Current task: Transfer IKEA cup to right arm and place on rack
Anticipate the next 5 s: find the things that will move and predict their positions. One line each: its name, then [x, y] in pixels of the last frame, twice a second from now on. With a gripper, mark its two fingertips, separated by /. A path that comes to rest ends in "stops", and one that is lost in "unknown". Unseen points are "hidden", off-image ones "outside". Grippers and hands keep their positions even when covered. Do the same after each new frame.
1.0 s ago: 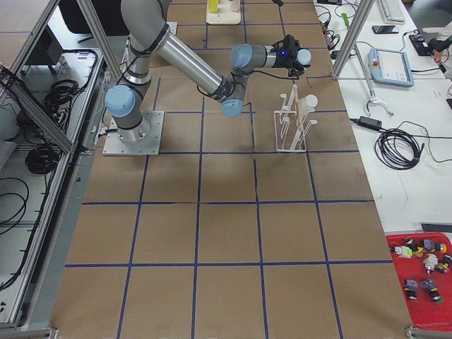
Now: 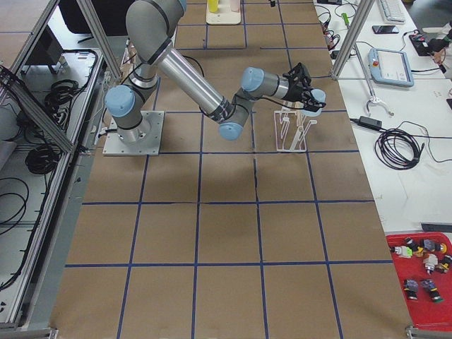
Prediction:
light blue cup: [315, 102] [317, 110] [318, 115] [317, 117] [313, 127] stops
robot's left gripper: [271, 2]/[274, 7] outside outside outside stops
robot's right gripper: [321, 95]/[326, 106] [324, 105]/[329, 116] [324, 107]/[329, 119] [324, 110]/[328, 121] [322, 110]/[327, 123] [321, 106]/[326, 123] [317, 97]/[321, 116] [299, 86]/[300, 105] [278, 66]/[279, 82] [261, 52]/[260, 67] [246, 48]/[245, 63]

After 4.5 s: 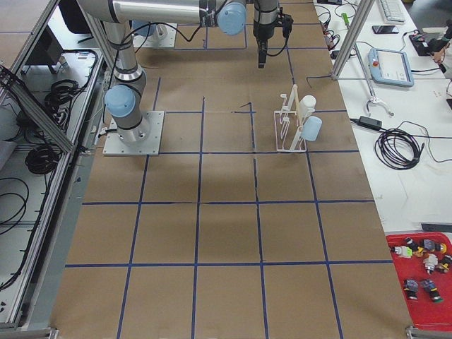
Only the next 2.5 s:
robot's right gripper: [262, 52]/[262, 68] [247, 47]/[246, 63] [238, 49]/[235, 64] stops

